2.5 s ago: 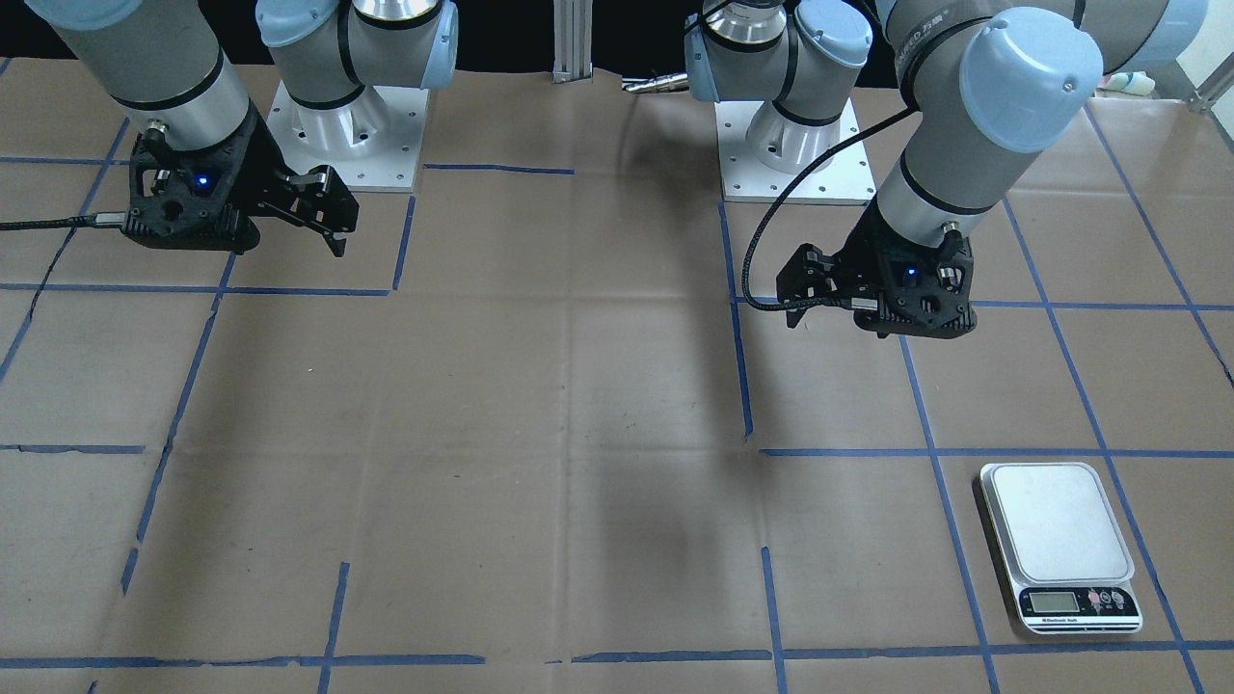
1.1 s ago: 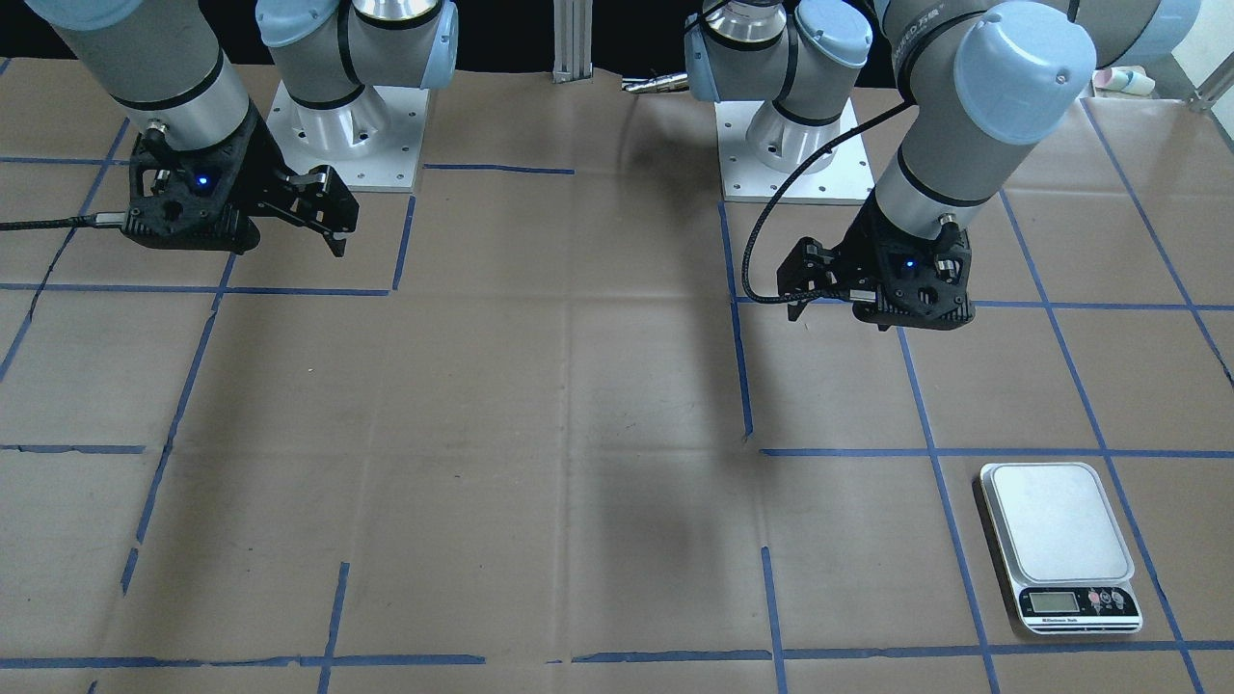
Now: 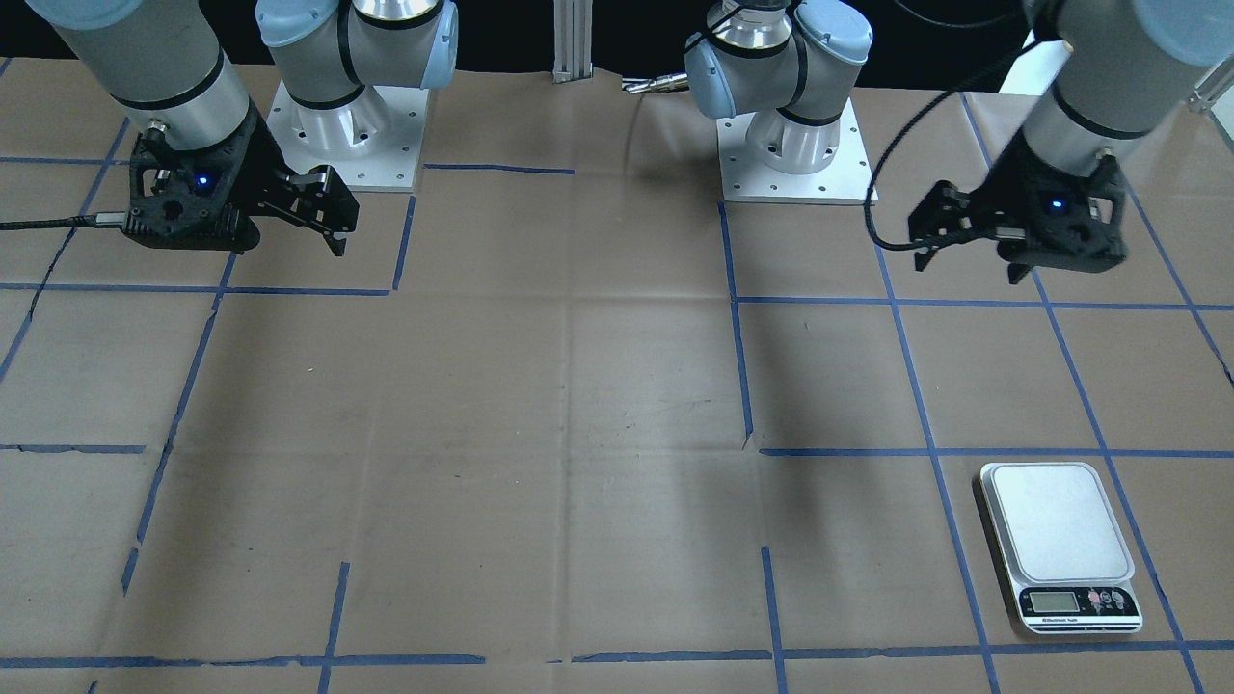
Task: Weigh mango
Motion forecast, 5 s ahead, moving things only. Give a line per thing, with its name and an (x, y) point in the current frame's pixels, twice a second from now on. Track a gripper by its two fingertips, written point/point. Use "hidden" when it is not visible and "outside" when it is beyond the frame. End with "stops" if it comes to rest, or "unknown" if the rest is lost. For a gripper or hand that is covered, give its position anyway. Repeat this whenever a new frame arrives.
red-yellow mango: hidden hidden hidden hidden hidden hidden hidden hidden hidden (1139, 520) (1107, 513)
robot's left gripper: (1019, 283)/(936, 270) (1147, 354)/(1071, 344) outside/(1181, 425) outside outside outside outside outside outside/(1217, 538) (1157, 525)/(1107, 519) (1095, 504)/(1048, 501)

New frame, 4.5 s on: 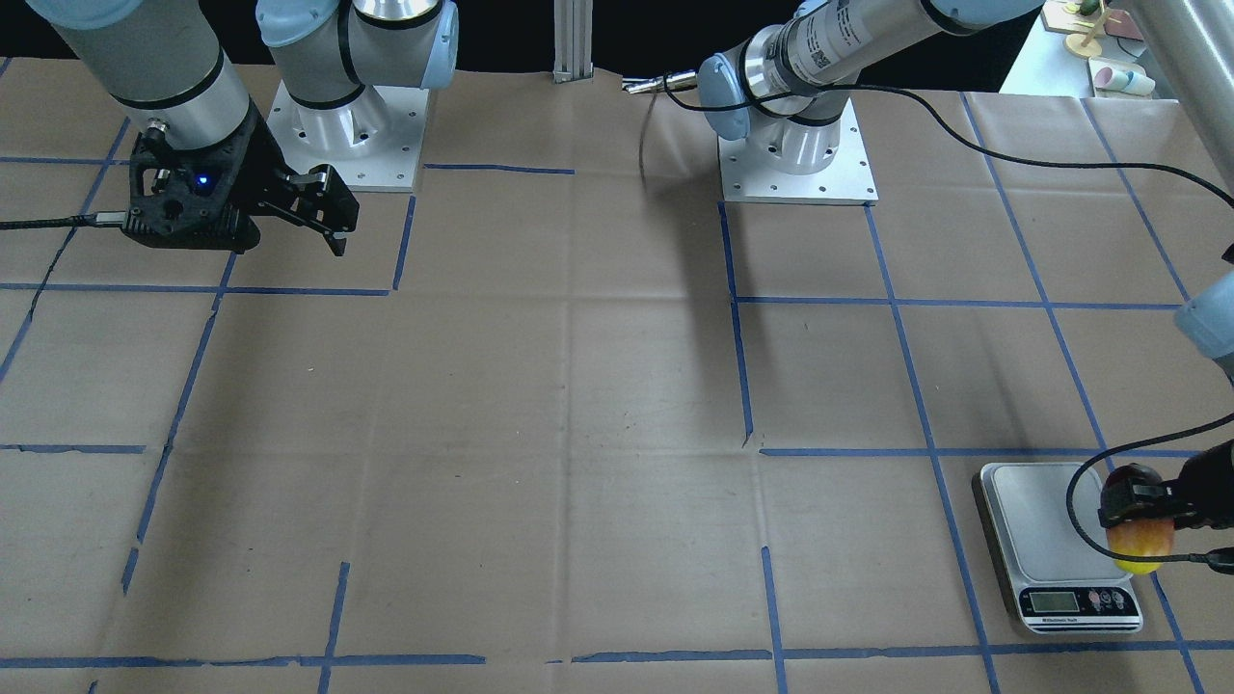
red-yellow mango: (1139, 520) (1106, 513) (1084, 507) stops
robot's left gripper: (1155, 525)/(1105, 519) (1094, 504)/(1048, 501) (1101, 515)/(1051, 512) (1137, 509)/(1063, 505) (1114, 449)/(1027, 445) (931, 318)/(844, 317) (887, 275)/(800, 272) stops

